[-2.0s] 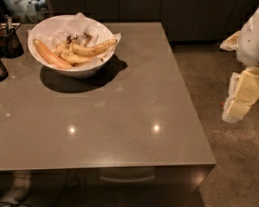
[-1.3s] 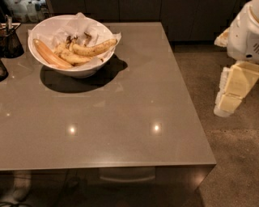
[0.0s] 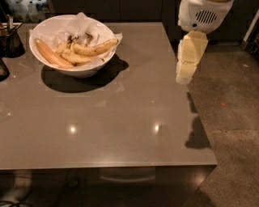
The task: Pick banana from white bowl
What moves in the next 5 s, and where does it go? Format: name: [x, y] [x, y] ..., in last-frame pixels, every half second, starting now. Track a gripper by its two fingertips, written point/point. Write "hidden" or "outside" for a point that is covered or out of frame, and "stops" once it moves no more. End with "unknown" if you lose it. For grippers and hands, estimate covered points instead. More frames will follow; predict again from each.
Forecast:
robot gripper: [183, 82]/[181, 21] [161, 66]/[162, 10] [153, 61]/[154, 6] [144, 55]/[145, 3] [136, 49]/[136, 1] [126, 45]/[125, 1] [114, 44]/[110, 2] [106, 44]/[102, 6] [107, 44]/[104, 6] [102, 45]/[99, 14] [99, 42]/[96, 23]

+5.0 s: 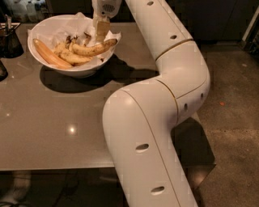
spotted yellow banana: [93, 49] [93, 49] [93, 49] [93, 49] [93, 49] [93, 49] [93, 49] [92, 49] [92, 49] [90, 47] [87, 38]
robot gripper: [99, 42]/[96, 23] [99, 47]/[95, 26] [98, 51]/[95, 29] [97, 53]/[95, 32] [99, 55]/[96, 34] [100, 57]/[98, 36] [100, 58]/[98, 39] [101, 56]/[99, 42] [101, 54]/[99, 44] [99, 52]/[97, 43] [96, 45]/[93, 36]

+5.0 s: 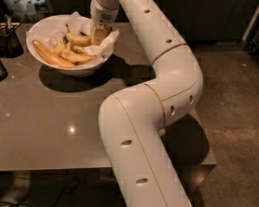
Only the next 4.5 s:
spotted yellow banana: [87, 38] [86, 35] [87, 35] [87, 34] [88, 38] [89, 39] [91, 33] [92, 39] [95, 47] [95, 71]
robot gripper: [96, 45]/[93, 36] [95, 42]/[93, 33] [96, 42]/[93, 33] [96, 42]/[93, 32] [96, 46]/[94, 36] [97, 47]/[95, 37] [99, 44]/[97, 32] [99, 49]/[97, 38] [101, 59]/[99, 47] [100, 81]/[99, 69]

